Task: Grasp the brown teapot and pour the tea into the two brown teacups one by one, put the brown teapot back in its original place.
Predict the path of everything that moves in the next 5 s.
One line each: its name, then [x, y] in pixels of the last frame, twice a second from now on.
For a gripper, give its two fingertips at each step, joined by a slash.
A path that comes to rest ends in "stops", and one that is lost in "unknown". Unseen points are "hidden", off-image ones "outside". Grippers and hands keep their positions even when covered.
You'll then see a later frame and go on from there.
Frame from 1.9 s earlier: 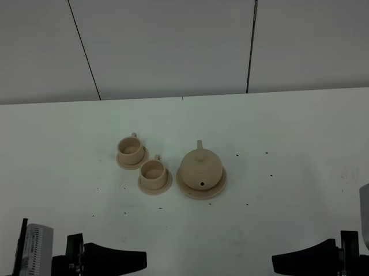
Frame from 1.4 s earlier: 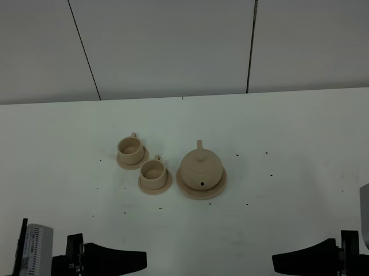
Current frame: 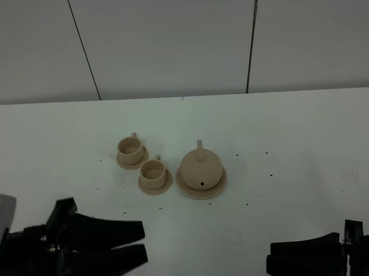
right gripper: [271, 251]/[267, 265] [273, 246]/[268, 261] [274, 242]/[268, 258] [276, 238]/[269, 255] [276, 238]/[269, 255] [276, 237]/[269, 254] [279, 233]/[271, 249] [296, 193]/[284, 203] [266, 157]/[253, 154] [248, 111]/[239, 100] [231, 109]/[216, 103]

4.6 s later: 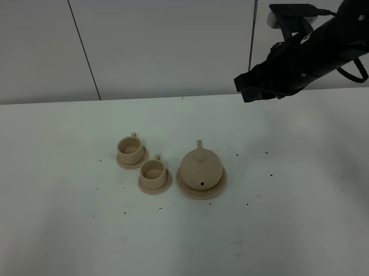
right gripper: [244, 97]/[236, 85] [225, 114]/[208, 110] [206, 112]/[187, 114] [199, 130]/[181, 136] [192, 142]/[175, 151] [193, 142]/[177, 152] [196, 143]/[181, 153] [200, 143]/[184, 155] [201, 145]/[185, 158] [204, 148]/[189, 161] [210, 150]/[196, 165]

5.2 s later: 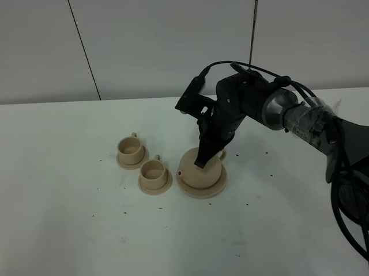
right gripper: [212, 150]/[198, 166] [215, 147]/[202, 162] [217, 144]/[204, 160] [219, 147]/[206, 163] [222, 149]/[208, 165] [226, 154]/[210, 168] [231, 160]/[213, 172] [232, 151]/[222, 163] [233, 141]/[232, 153] [232, 142]/[236, 154] [230, 151]/[236, 162]

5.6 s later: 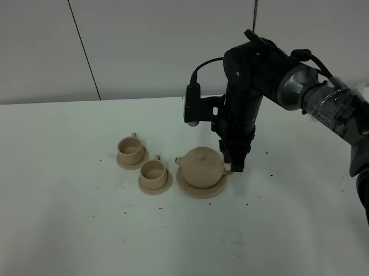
right gripper: [228, 161]/[237, 171] [226, 166]/[235, 175] [225, 171]/[234, 179] [226, 167]/[235, 176] [226, 163]/[236, 173] [226, 162]/[236, 172] [224, 165]/[234, 175] [224, 167]/[233, 176] [225, 168]/[234, 176] stops

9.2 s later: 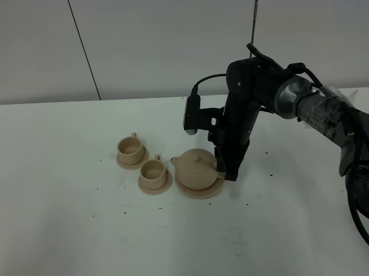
brown teapot: [198, 169] [197, 170] [198, 169] [199, 168] [197, 168] [197, 161] [191, 138] [178, 136] [167, 146] stops
right gripper: [221, 170]/[230, 179] [220, 171]/[229, 180] [222, 169]/[231, 177] [223, 167]/[232, 175] [222, 167]/[231, 175] [222, 161]/[232, 169] [217, 139]/[228, 150] [204, 137]/[215, 149] [192, 146]/[202, 159] stops

